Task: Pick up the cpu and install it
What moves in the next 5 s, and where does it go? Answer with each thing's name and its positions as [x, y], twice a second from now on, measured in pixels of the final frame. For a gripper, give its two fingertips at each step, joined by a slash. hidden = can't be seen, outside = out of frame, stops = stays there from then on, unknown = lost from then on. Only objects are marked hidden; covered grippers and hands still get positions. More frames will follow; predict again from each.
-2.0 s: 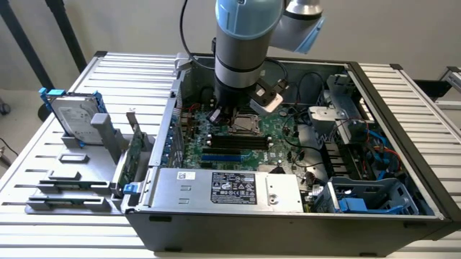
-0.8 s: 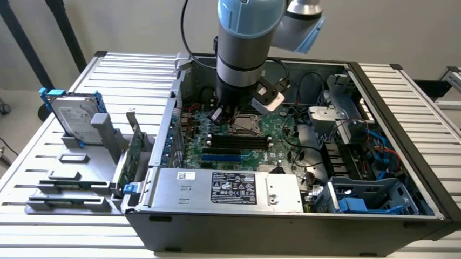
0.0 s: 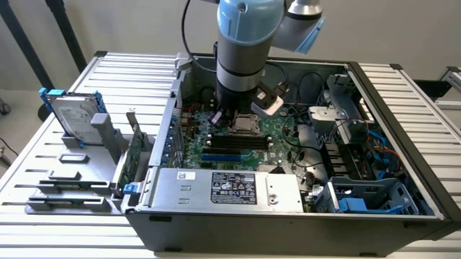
gripper: [231, 125]/[231, 125] [229, 128]/[229, 128] [228, 129]/[228, 129] [227, 131]/[228, 130] stops

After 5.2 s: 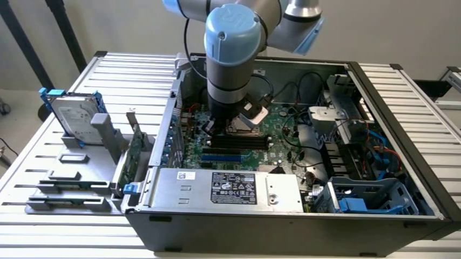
gripper: [224, 133]/[225, 132] [224, 133]/[225, 132] [224, 130]/[225, 130] [224, 126]/[224, 126] [223, 123]/[223, 123] [222, 121]/[222, 120] stops

